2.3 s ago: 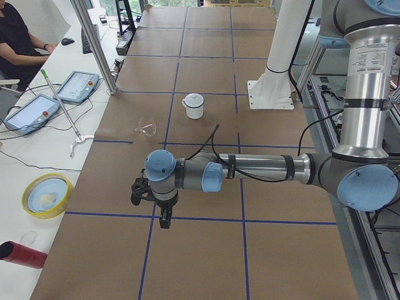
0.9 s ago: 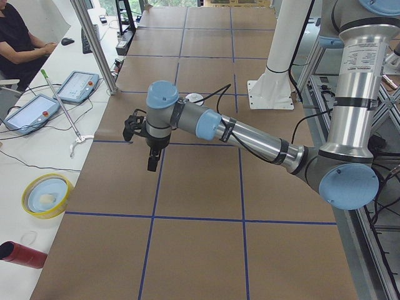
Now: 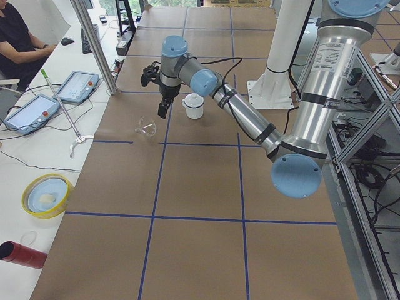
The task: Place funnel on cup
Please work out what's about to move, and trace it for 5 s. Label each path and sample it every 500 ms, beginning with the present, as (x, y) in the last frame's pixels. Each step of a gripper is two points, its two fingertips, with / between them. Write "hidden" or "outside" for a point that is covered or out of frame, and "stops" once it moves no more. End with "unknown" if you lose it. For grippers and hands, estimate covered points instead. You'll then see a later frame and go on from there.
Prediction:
robot's left gripper: (163, 118)/(171, 103) (176, 100)/(183, 87) (187, 94)/(192, 82) (195, 95)/(198, 84) (193, 99)/(196, 90) (193, 101)/(195, 93) (193, 101)/(195, 94) stops

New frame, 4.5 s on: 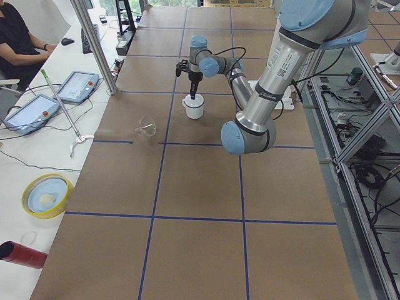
white round lid: (194, 99) (191, 97) (189, 95) (186, 100) (189, 111) (192, 123) (194, 133) stops
robot's left gripper: (193, 100)/(195, 95) (194, 98)/(195, 94) (191, 91)/(193, 87) (186, 99)/(189, 96) (188, 123)/(191, 119) (192, 132)/(194, 127) (193, 132)/(195, 127) (190, 131)/(195, 119) (174, 123)/(178, 110) (164, 120)/(161, 107) (152, 121)/(145, 107)

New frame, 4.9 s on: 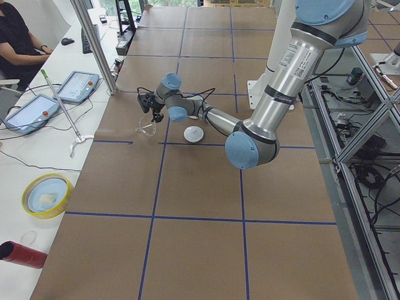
clear funnel: (146, 127) (146, 127) (146, 127) (146, 127) (146, 127) (146, 127) (146, 127) (147, 123) (154, 111) (164, 97) (176, 94)
robot's left gripper: (153, 121)/(146, 107) (147, 124)/(139, 110) (147, 125)/(139, 112) (146, 123)/(141, 115) (145, 121)/(142, 115) (145, 120)/(143, 116) (145, 120)/(144, 116) (144, 116)/(144, 115) (148, 101)/(148, 101) (162, 89)/(162, 88) (177, 83)/(177, 82)

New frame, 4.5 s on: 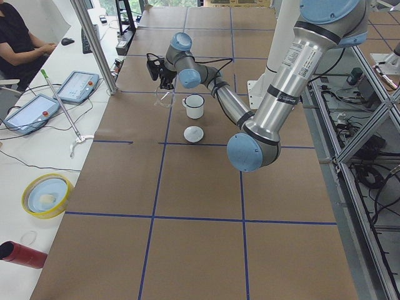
clear funnel: (164, 97) (176, 94) (188, 91) (199, 89) (197, 95) (196, 98) stops
robot's left gripper: (162, 88)/(162, 88) (178, 83)/(177, 82) (196, 82)/(196, 81) (200, 83)/(200, 83) (200, 86)/(200, 86) (197, 90)/(197, 85) (197, 89)/(197, 78) (183, 96)/(186, 83) (162, 129)/(168, 115) (157, 181)/(165, 164) (166, 211)/(173, 191)

